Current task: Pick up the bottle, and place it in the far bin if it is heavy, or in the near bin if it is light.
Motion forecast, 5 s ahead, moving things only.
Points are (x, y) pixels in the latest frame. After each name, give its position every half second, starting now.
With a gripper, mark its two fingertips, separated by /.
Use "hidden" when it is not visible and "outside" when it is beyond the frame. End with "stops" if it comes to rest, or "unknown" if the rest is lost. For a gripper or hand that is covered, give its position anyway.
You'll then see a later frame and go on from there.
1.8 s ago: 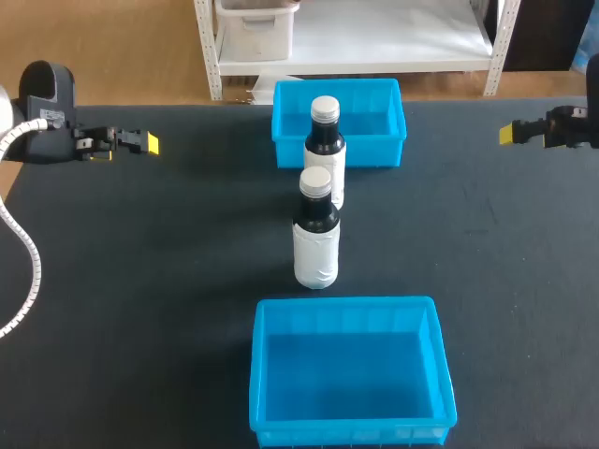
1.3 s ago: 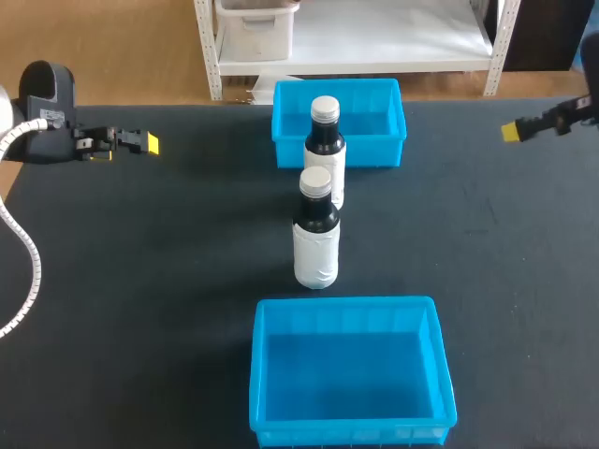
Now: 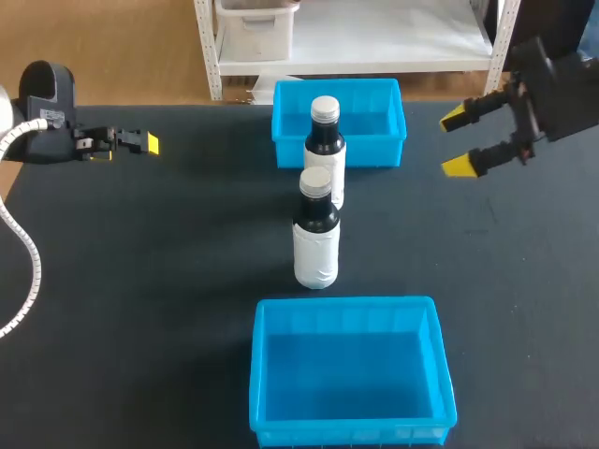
dark bottle with white label and cap: (316, 232) (316, 232) (316, 232) (316, 232) (316, 232) (316, 232) (316, 232) (321, 229) (344, 212) (367, 194) (380, 197)
robot's right gripper: (446, 168)/(444, 128) (395, 204)/(389, 160) (351, 214)/(345, 174) (324, 220)/(320, 181) (315, 224)/(313, 185) (311, 225)/(309, 187) (309, 222)/(307, 190) (308, 214)/(307, 194) (312, 206)/(311, 189) (344, 177)/(344, 160) (392, 153)/(393, 135)

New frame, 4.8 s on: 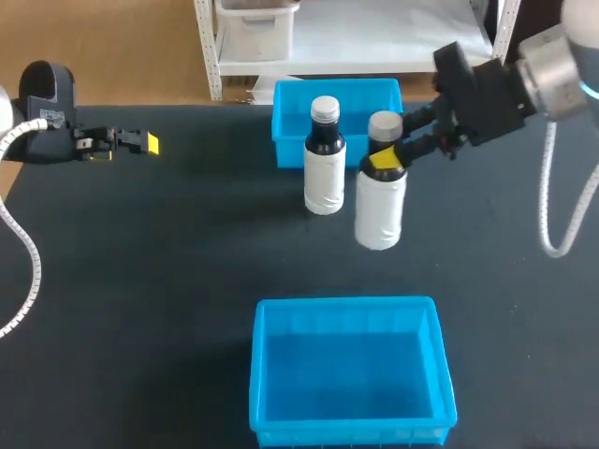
dark bottle with white label and cap: (381, 184) (379, 216) (378, 247) (368, 280) (328, 318) (307, 340) (302, 347) (303, 353) stops
robot's right gripper: (374, 160)/(375, 143) (414, 151)/(411, 132) (407, 192)/(395, 169) (368, 262)/(347, 237) (318, 312)/(297, 285) (306, 329)/(284, 304) (300, 337)/(275, 307) (332, 330)/(293, 283) (407, 251)/(383, 211) (408, 159)/(403, 125) (363, 141)/(360, 110)

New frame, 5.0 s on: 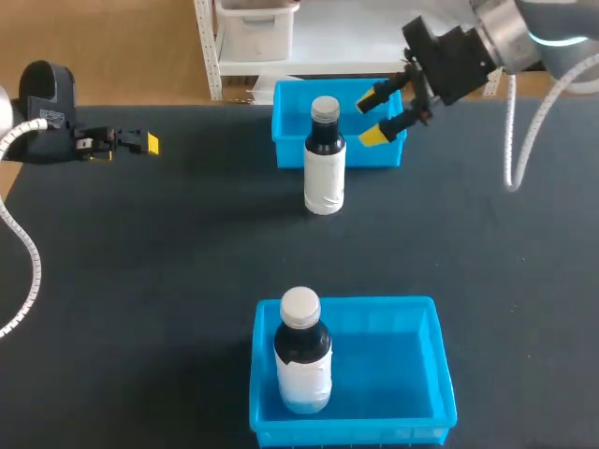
dark bottle with white label and cap: (325, 159) (325, 159) (325, 160) (325, 161) (334, 158) (356, 150) (379, 142) (416, 116) (448, 75) (423, 53) (386, 61)
robot's right gripper: (363, 141)/(360, 110) (334, 151)/(332, 122) (324, 151)/(323, 122) (319, 146)/(318, 124) (318, 140)/(318, 126) (324, 137)/(324, 123) (362, 120)/(363, 107) (414, 89)/(416, 75) (454, 43)/(457, 30) (416, 18)/(419, 4) (371, 23)/(373, 10)

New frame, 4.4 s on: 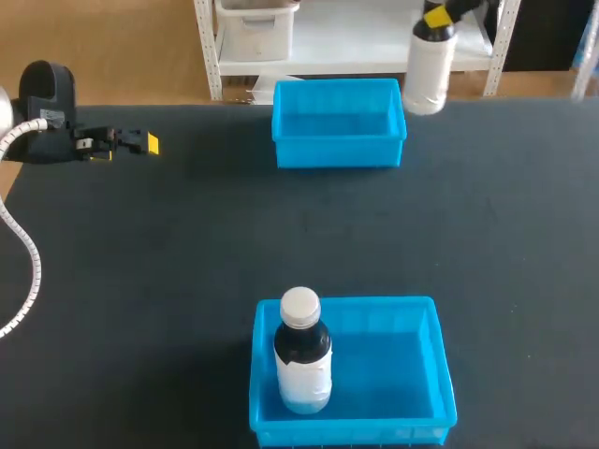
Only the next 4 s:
dark bottle with white label and cap: (431, 51) (393, 59) (356, 67) (331, 76) (325, 85) (318, 94) stops
robot's right gripper: (428, 21)/(431, 7) (378, 23)/(380, 9) (343, 37)/(345, 23) (318, 54)/(321, 40) (305, 69)/(309, 54) (305, 79)/(308, 64) (315, 81)/(327, 54) (388, 45)/(403, 27) (454, 37)/(462, 26)

